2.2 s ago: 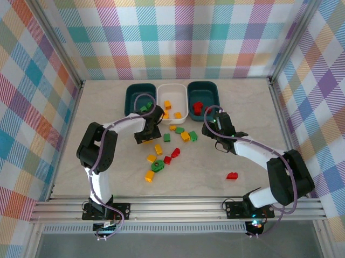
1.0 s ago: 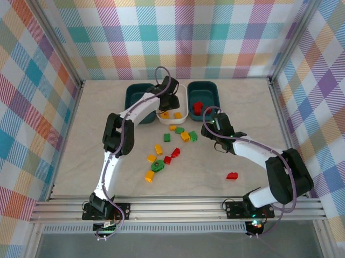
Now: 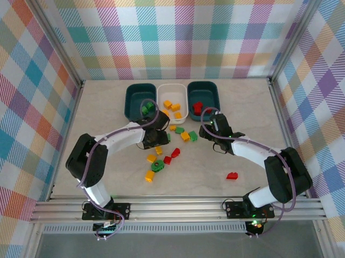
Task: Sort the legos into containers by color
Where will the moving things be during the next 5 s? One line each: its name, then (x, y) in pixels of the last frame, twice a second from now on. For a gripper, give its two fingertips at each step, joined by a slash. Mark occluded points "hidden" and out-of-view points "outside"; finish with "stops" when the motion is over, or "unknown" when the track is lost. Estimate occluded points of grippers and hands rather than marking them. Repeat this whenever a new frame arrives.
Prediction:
long yellow brick: (158, 149) (161, 143) (163, 139) (174, 111) (173, 113) stops
curved red brick: (176, 153) (176, 153) (176, 153) (176, 153) (176, 153) (177, 154) (177, 155) hidden (204, 111) (200, 111) hidden
robot's left gripper: (151, 145)/(163, 142) (156, 148)/(161, 147) (166, 109)/(170, 109) (168, 107)/(171, 106) (154, 109)/(171, 106) (121, 158)/(139, 150) (116, 158)/(133, 149) (125, 164)/(142, 156) (134, 153)/(151, 147) (140, 150)/(156, 144) (128, 152)/(145, 145)
robot's right gripper: (203, 130)/(213, 132) (203, 129)/(213, 131) (204, 128)/(214, 130) (204, 128)/(214, 130) (189, 135)/(202, 136) (172, 148)/(186, 150) (179, 150)/(183, 151) (201, 105)/(205, 106) (203, 104)/(207, 104) (203, 105)/(212, 107) (191, 134)/(200, 133)

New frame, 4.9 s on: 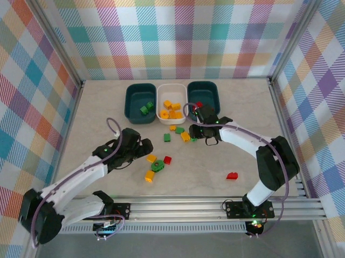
square green brick: (167, 138) (167, 138) hidden hidden (167, 138) hidden (145, 105) (146, 110) (148, 116) stops
robot's left gripper: (132, 153)/(148, 146) (128, 153)/(143, 146) (151, 146)/(166, 143) (163, 136)/(173, 135) (164, 136)/(169, 136) (141, 94)/(146, 92) (141, 99)/(146, 97) (139, 106)/(148, 103) (123, 107)/(139, 99) (109, 139)/(125, 127) (107, 142)/(122, 130)
robot's right gripper: (192, 132)/(200, 131) (191, 138)/(200, 136) (198, 136)/(208, 136) (201, 135)/(211, 135) (202, 134)/(211, 134) (200, 134)/(209, 135) (198, 134)/(207, 135) (193, 136)/(204, 136) (159, 166)/(173, 163) (144, 168)/(159, 167) (145, 176)/(160, 176)

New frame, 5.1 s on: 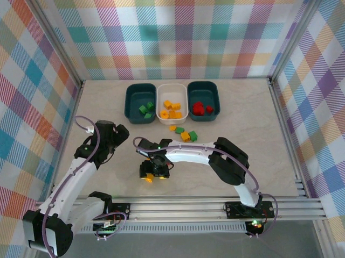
tall yellow brick: (149, 176) (150, 176) (151, 174) hidden hidden (175, 107) stops
robot's left gripper: (107, 144)/(122, 131) (108, 145)/(123, 133) (108, 145)/(123, 133) (115, 147)/(128, 135) (137, 157)/(151, 150) (147, 163)/(163, 162) (161, 168)/(176, 170) (167, 162)/(182, 164) (167, 164)/(176, 166) (172, 157)/(179, 159) (142, 109)/(148, 106)
robot's right gripper: (144, 177)/(159, 177) (146, 176)/(155, 177) (147, 175)/(153, 175) (155, 142)/(161, 141) (174, 105)/(180, 105) (174, 103)/(185, 103) (186, 115)/(198, 115) (197, 125)/(209, 126) (200, 125)/(211, 127) (202, 125)/(213, 127) (203, 132)/(214, 135)

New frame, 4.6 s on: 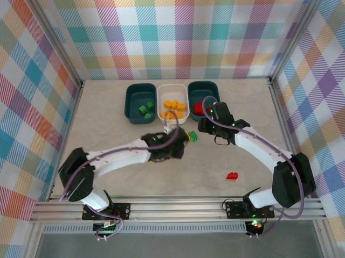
yellow brick: (151, 157) (151, 157) (151, 157) (151, 157) hidden hidden hidden hidden hidden hidden (181, 105)
robot's left gripper: (171, 148)/(179, 149) (142, 106)/(149, 103) (140, 108)/(150, 104) (128, 115)/(143, 107) (109, 157)/(123, 143) (109, 159)/(121, 143) (111, 161)/(123, 146) (124, 163)/(140, 153) (125, 162)/(141, 153) stops
robot's right gripper: (202, 125)/(213, 126) (205, 134)/(215, 137) (211, 137)/(223, 140) (180, 145)/(191, 143) (152, 155)/(161, 147) (146, 162)/(153, 154) (153, 153)/(156, 150) (173, 99)/(178, 99) (176, 104)/(186, 102) (180, 128)/(187, 126) (178, 137)/(185, 134)

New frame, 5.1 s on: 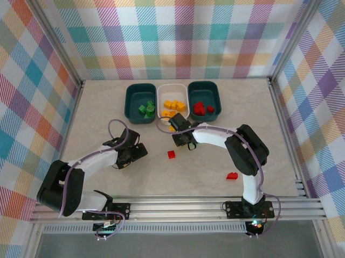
small red brick: (171, 155) (171, 155) (171, 155) (171, 155) (171, 155) hidden hidden hidden (211, 113) stops
robot's left gripper: (127, 162)/(143, 153) (126, 162)/(143, 153) (127, 161)/(144, 154) (137, 158)/(153, 151) (159, 156)/(175, 152) (166, 155)/(173, 154) (184, 135)/(190, 134) (205, 106)/(211, 106) (198, 102)/(211, 102) (173, 125)/(186, 123) (153, 141)/(167, 139)
robot's right gripper: (178, 139)/(185, 136) (180, 140)/(185, 138) (177, 113)/(182, 112) (176, 108)/(186, 106) (203, 135)/(215, 135) (217, 134)/(229, 136) (219, 135)/(231, 138) (227, 134)/(239, 139) (229, 142)/(243, 149) (227, 165)/(241, 173) (220, 171)/(234, 182)

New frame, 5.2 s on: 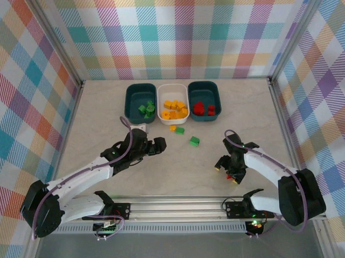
curved red brick: (201, 111) (201, 111) (201, 111) (201, 111) hidden hidden hidden (200, 101) (199, 100) (199, 100) (200, 105)
small red brick: (211, 113) (211, 113) (211, 113) hidden hidden hidden hidden (210, 102) (210, 102) (210, 103) (211, 108)
sloped red brick: (232, 176) (232, 173) (232, 167) hidden (201, 120) (201, 115) (202, 108) (203, 102) (204, 101) (205, 102) (206, 107)
large red brick: (198, 108) (198, 108) (198, 108) (198, 106) (197, 100) (197, 99) (197, 99) (197, 99) (197, 99) (198, 99) (199, 104)
small red brick: (211, 108) (211, 108) (211, 108) hidden hidden hidden hidden hidden hidden (210, 99) (210, 104)
dark teal container: (205, 101) (205, 101) (205, 101) (204, 99) (203, 92) (202, 90) (202, 91) (202, 91) (202, 91) (202, 92) (204, 96)
robot's left gripper: (148, 144)/(163, 142) (144, 146)/(159, 143) (145, 149)/(160, 146) (150, 156)/(165, 152) (156, 152)/(171, 148) (154, 154)/(169, 150) (153, 154)/(169, 150) (152, 154)/(167, 149) (148, 152)/(164, 147) (177, 145)/(191, 147) (186, 142)/(200, 146)
robot's right gripper: (220, 169)/(233, 179) (227, 172)/(232, 175) (225, 151)/(229, 153) (201, 107)/(206, 109) (200, 103)/(208, 106) (197, 118)/(208, 120) (199, 122)/(204, 122) (196, 96)/(204, 96) (212, 88)/(223, 89) (216, 99)/(218, 99) (219, 105)/(220, 105)

